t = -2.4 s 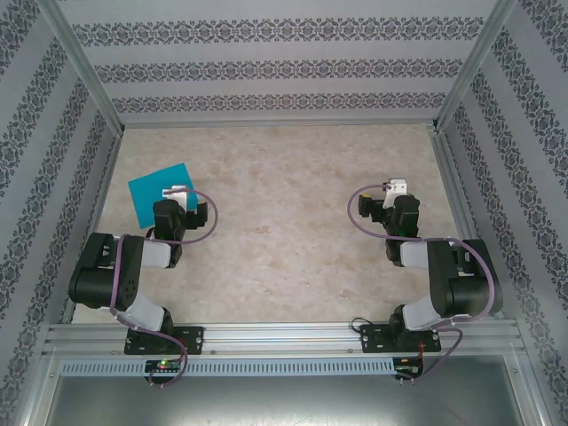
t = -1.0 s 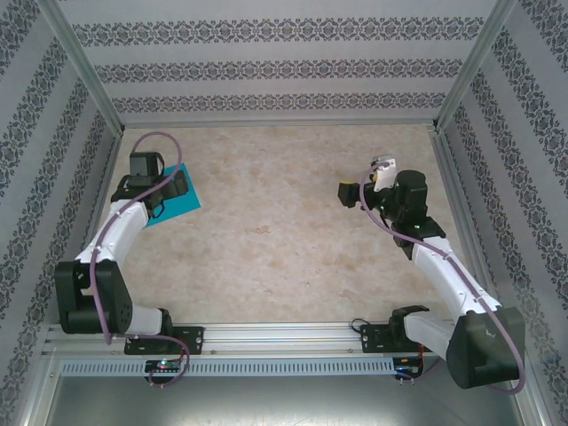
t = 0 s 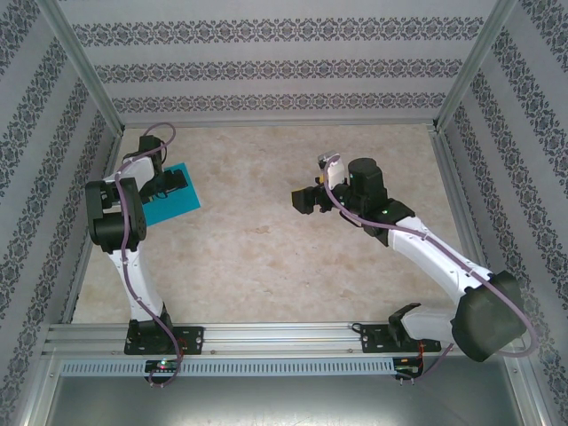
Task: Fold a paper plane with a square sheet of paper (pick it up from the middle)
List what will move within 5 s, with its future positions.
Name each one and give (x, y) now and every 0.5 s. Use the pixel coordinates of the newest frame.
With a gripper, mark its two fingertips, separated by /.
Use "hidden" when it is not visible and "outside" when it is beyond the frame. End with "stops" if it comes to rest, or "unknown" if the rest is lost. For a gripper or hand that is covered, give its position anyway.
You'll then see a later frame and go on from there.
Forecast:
teal square sheet of paper: (163, 195) (165, 195) (186, 196) (214, 207) (245, 224) (277, 231) (286, 233) stops
robot's left gripper: (153, 198)/(180, 188) (155, 199)/(181, 188) (177, 198)/(205, 192) (202, 208)/(230, 204) (232, 226)/(262, 225) (267, 232)/(296, 230) (274, 230)/(304, 231) (243, 213)/(274, 217) (210, 237)/(239, 237) (214, 232)/(242, 231) (213, 232)/(241, 231)
robot's right gripper: (292, 193)/(315, 181) (292, 194)/(316, 183) (294, 193)/(318, 183) (305, 198)/(329, 189) (313, 204)/(339, 197) (322, 215)/(348, 211) (326, 221)/(352, 217) (309, 230)/(338, 227) (291, 230)/(322, 229) (278, 229)/(308, 230) (275, 231)/(303, 232)

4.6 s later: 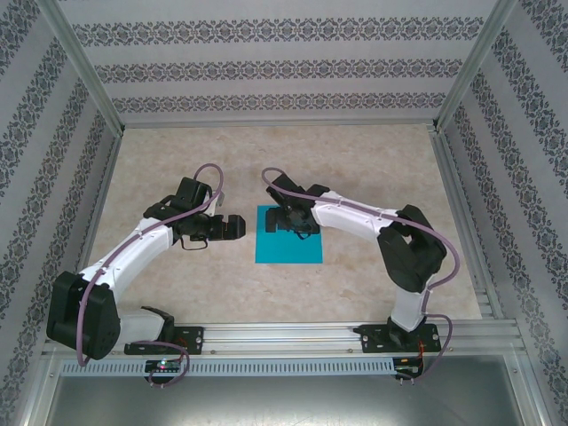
teal square sheet of paper: (288, 234) (288, 234) (288, 233) (288, 233) (288, 232) (289, 232) (286, 230) (264, 219) (273, 232) (281, 241) (283, 243)
robot's left gripper: (214, 232)/(242, 231) (213, 232)/(241, 231) (214, 234)/(241, 233) (215, 236)/(242, 234) (216, 238)/(243, 235) (217, 238)/(244, 236) (217, 237)/(244, 235) (211, 220)/(237, 216) (231, 225)/(251, 217) (260, 237)/(274, 233) (268, 241)/(278, 239)
robot's right gripper: (275, 226)/(305, 227) (276, 232)/(303, 233) (278, 232)/(303, 233) (277, 230)/(301, 230) (278, 230)/(296, 230) (282, 230)/(295, 229) (285, 227)/(291, 227) (264, 211)/(270, 212) (278, 229)/(283, 231) (287, 238)/(292, 240) (289, 240)/(295, 243)

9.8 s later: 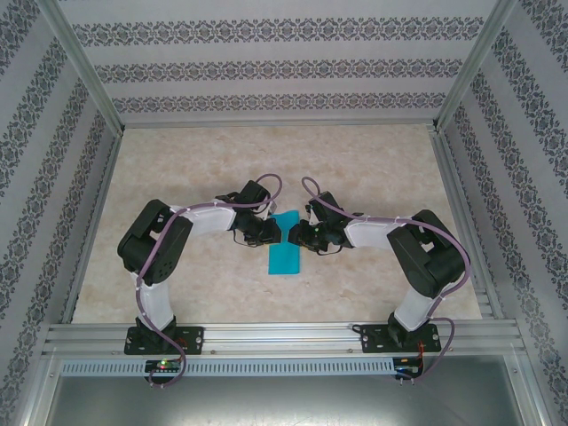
robot's right gripper: (291, 240)/(298, 243) (297, 237)/(308, 241) (294, 233)/(298, 235) (293, 240)/(297, 241) (299, 239)/(302, 240) (294, 232)/(296, 232) (304, 231)/(305, 232) (299, 222)/(300, 223) (298, 220)/(299, 221) (302, 216)/(304, 217) (313, 210)/(314, 211)

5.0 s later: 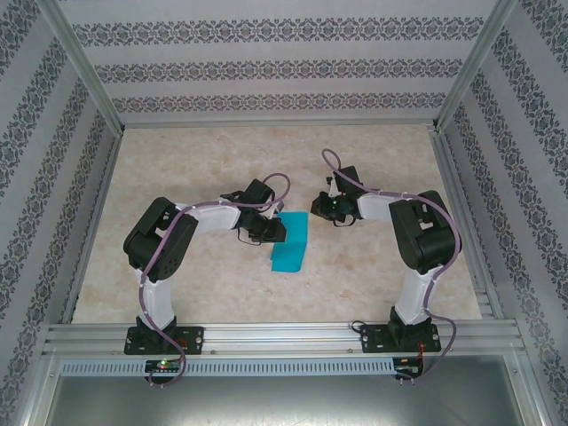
robot's right gripper: (313, 210)/(314, 211) (300, 221)/(301, 222) (300, 239)/(301, 239) (305, 244)/(306, 245) (293, 242)/(294, 242) (294, 248)/(296, 248) (303, 259)/(305, 259) (292, 245)/(293, 245) (292, 258)/(293, 258) (300, 268)/(301, 268) (292, 257)/(293, 257)

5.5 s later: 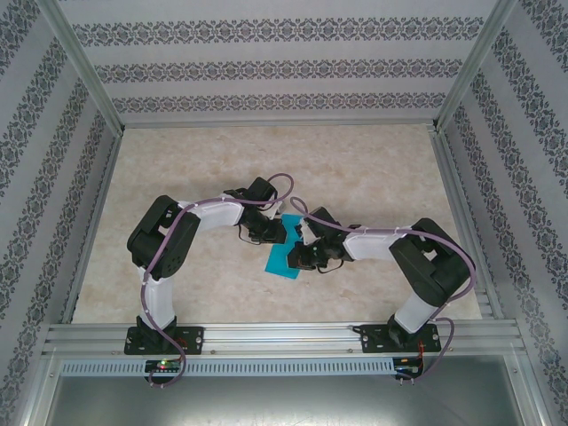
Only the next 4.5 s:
robot's right gripper: (289, 266)/(290, 266) (293, 276)/(295, 276) (302, 280)/(303, 280) (297, 247)/(298, 248) (302, 246)/(303, 246) (315, 241)/(316, 241) (299, 231)/(300, 232) (303, 227)/(304, 228) (310, 223)/(311, 223) (299, 222)/(300, 222)

